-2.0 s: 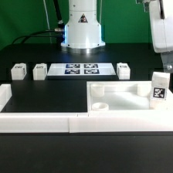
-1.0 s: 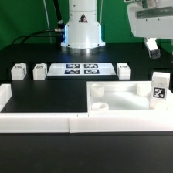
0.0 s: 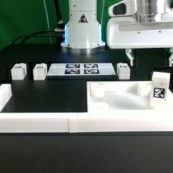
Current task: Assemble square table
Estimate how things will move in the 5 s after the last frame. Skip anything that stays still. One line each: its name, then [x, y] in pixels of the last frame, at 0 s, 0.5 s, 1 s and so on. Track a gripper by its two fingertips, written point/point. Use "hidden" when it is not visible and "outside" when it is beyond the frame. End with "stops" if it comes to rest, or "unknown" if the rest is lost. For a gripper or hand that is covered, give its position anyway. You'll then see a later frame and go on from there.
white table leg: [124, 71] [124, 71] [124, 71] [124, 71] [124, 71] [124, 71] [124, 71] [123, 71] [119, 60] [114, 39] hidden
gripper: [137, 66]/[166, 65] [134, 68]/[162, 65] [116, 71]/[140, 69] [116, 69]/[140, 67] [115, 68]/[137, 67] [114, 71]/[134, 71] [119, 71]/[128, 71] [118, 71]/[128, 71] [115, 61]/[125, 61] [109, 40]/[119, 39] [96, 33]/[107, 32]

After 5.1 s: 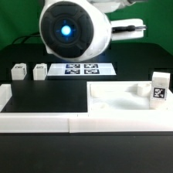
white table leg: hidden [106, 37] [100, 31] [97, 22] [86, 55] [77, 60] [91, 68] [99, 76] [101, 82] [101, 83] [99, 81]
gripper: [93, 34]/[105, 32] [101, 38]/[113, 37] [94, 37]/[107, 34] [89, 27]/[104, 24] [77, 55]/[94, 54] [69, 58]/[86, 58] [90, 72]/[106, 72] [87, 75]/[102, 74] [96, 82]/[111, 81] [93, 84]/[109, 84] [93, 81]/[108, 80]

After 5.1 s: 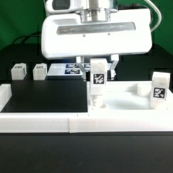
white table leg: [98, 81] [98, 82] [100, 84] [100, 83] [100, 82] [101, 82] [100, 83] [101, 87] stops
gripper: [91, 81]/[106, 80] [90, 83]/[105, 82] [93, 85]/[108, 84] [91, 83]/[107, 82] [98, 78]/[113, 77] [96, 82]/[111, 81] [94, 84]/[109, 83] [94, 91]/[109, 90] [87, 92]/[116, 90] [84, 92]/[118, 90] [86, 84]/[121, 80]

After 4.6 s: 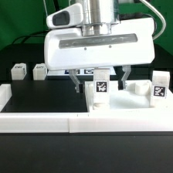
gripper: [84, 92]/[118, 90] [86, 84]/[121, 81] [95, 84]/[110, 82] [95, 84]/[110, 83] [98, 83]/[105, 85] [102, 83]/[100, 86] [100, 83]/[120, 85] [90, 86]/[122, 85] [94, 88]/[110, 88] [99, 87]/[106, 91] [107, 87]/[106, 92]

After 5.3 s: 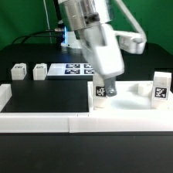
gripper: [105, 86]/[110, 94] [97, 88]/[118, 92] [88, 87]/[115, 87] [91, 86]/[104, 88] [98, 84]/[98, 89] [97, 83]/[102, 90] [90, 84]/[111, 91] [86, 89]/[119, 89] [96, 88]/[109, 90] [99, 87]/[104, 91] [105, 88]/[102, 93]

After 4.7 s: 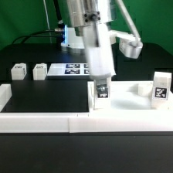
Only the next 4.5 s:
gripper: [102, 87]/[103, 92] [105, 88]/[102, 93] [105, 85]/[116, 93] [92, 86]/[124, 88] [94, 88]/[122, 87] [98, 87]/[111, 89] [105, 85]/[107, 91] [107, 86]/[103, 92] [109, 83]/[101, 96] [121, 62]/[116, 72]

